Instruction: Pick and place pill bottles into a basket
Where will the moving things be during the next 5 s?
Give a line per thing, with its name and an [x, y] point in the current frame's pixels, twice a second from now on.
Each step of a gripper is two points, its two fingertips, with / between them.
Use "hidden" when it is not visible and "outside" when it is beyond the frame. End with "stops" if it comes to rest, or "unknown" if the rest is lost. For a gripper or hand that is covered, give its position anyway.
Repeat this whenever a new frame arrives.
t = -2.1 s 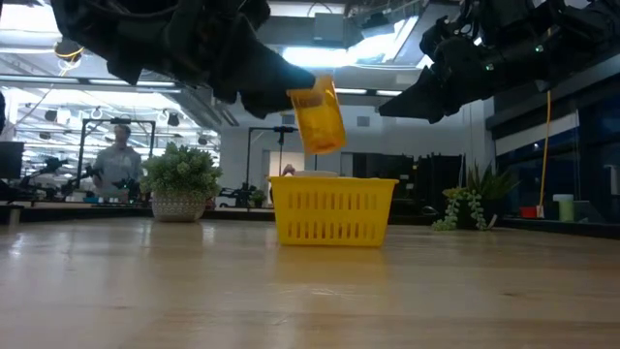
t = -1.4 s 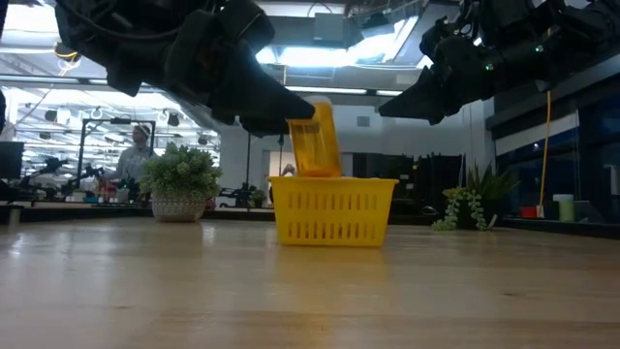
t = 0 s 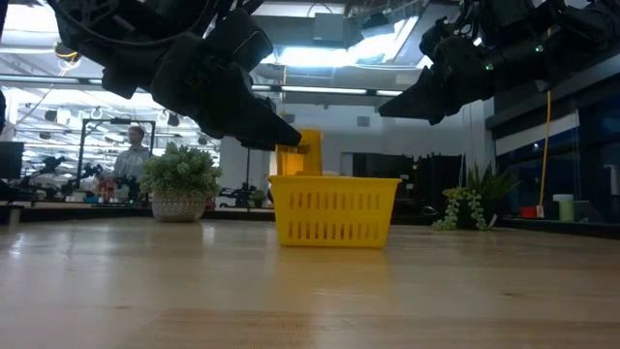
orange pill bottle with white cap: [299, 169] [297, 171] [295, 173] [292, 175] [289, 176] [305, 190] [319, 202] stops
robot's left gripper: [308, 150]/[299, 141] [306, 153]/[296, 145] [304, 156]/[294, 149] [303, 157]/[296, 151] [300, 159]/[292, 154] [300, 159]/[291, 155] [300, 160]/[290, 155] [301, 159]/[289, 156] [290, 124]/[277, 117] [248, 99]/[242, 97] [214, 116]/[213, 116]

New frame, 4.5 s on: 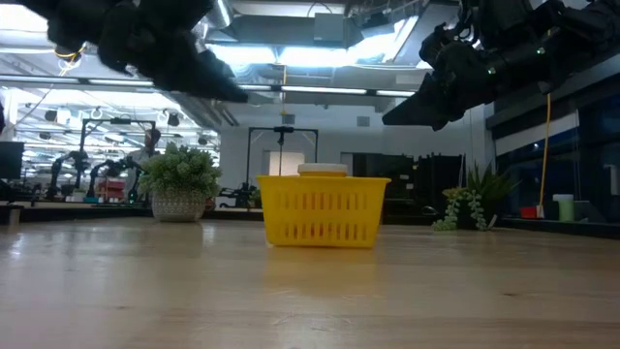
robot's left gripper: [248, 99]/[242, 97] [214, 116]/[213, 116] [216, 130]/[216, 130] [225, 119]/[225, 119] [230, 107]/[230, 106] [229, 109]/[229, 108] [230, 112]/[230, 112] stops
robot's right gripper: [383, 124]/[383, 125] [383, 123]/[383, 124] [379, 113]/[379, 114] [388, 140]/[389, 140] [389, 172]/[394, 172] [378, 191]/[389, 189] [369, 196]/[382, 194] [370, 198]/[384, 197] [358, 204]/[373, 203] [356, 199]/[372, 199] [356, 199]/[371, 198]

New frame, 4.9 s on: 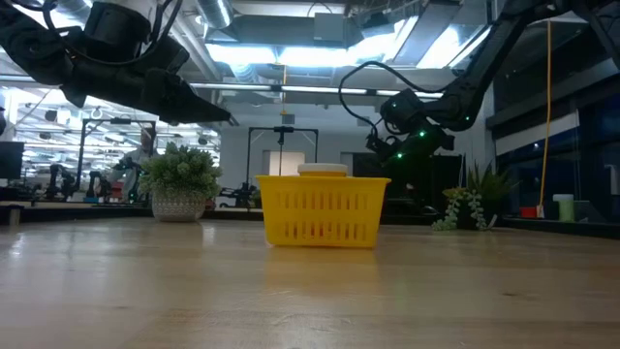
orange pill bottle with white cap: hidden hidden hidden hidden hidden hidden hidden hidden [362, 138] [368, 121] [374, 118]
robot's right gripper: [356, 199]/[371, 198] [350, 206]/[365, 205] [349, 205]/[364, 203] [351, 200]/[367, 199] [353, 200]/[368, 198] [354, 199]/[366, 198] [354, 202]/[365, 200] [349, 176]/[358, 176] [356, 118]/[361, 124] [361, 94]/[361, 105] [370, 104]/[364, 116]

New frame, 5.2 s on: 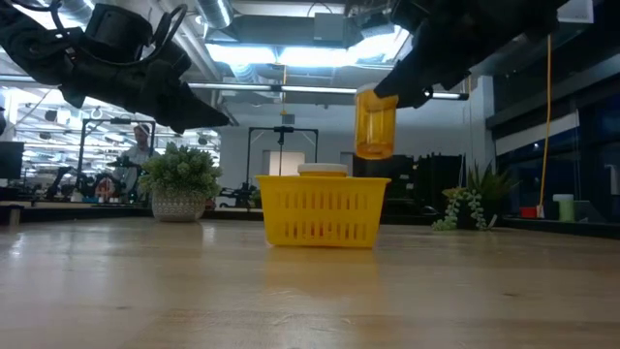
orange pill bottle with white cap: [322, 204] [322, 204] [317, 204] stops
orange pill bottle with white cap: [376, 121] [372, 129] [365, 139] [357, 150] [355, 175] [352, 179] [350, 189] [348, 194] [349, 196] [347, 200] [346, 205]
robot's right gripper: [377, 100]/[369, 114] [371, 101]/[364, 115] [363, 107]/[357, 121] [358, 125]/[352, 137] [353, 154]/[350, 160] [350, 152]/[347, 157] [344, 170]/[340, 171] [345, 172]/[340, 173] [346, 176]/[342, 175] [347, 177]/[342, 175] [344, 186]/[340, 182]

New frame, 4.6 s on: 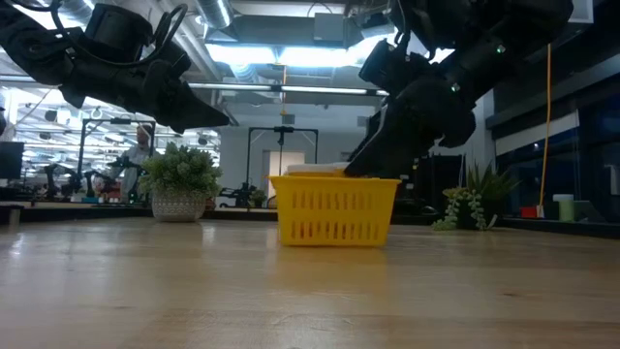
robot's right gripper: [346, 180]/[342, 178] [345, 184]/[341, 180] [342, 182]/[338, 176] [337, 172]/[332, 168] [366, 83]/[359, 95] [452, 70]/[439, 89] outside/[591, 62] outside outside outside outside

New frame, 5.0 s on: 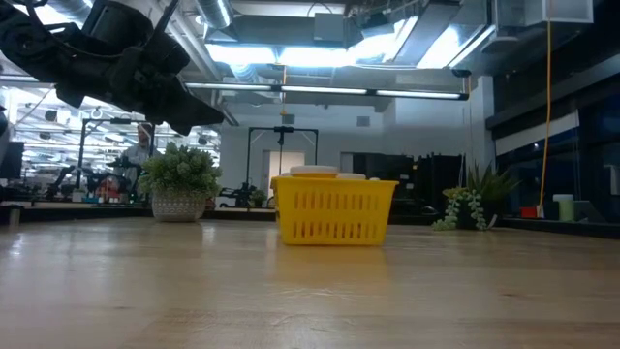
orange pill bottle with white cap: hidden hidden hidden hidden hidden hidden hidden hidden [616, 138] [557, 85] [486, 41]
robot's right gripper: outside outside outside outside outside outside outside outside outside [554, 45]/[541, 69] [486, 34]/[479, 56]

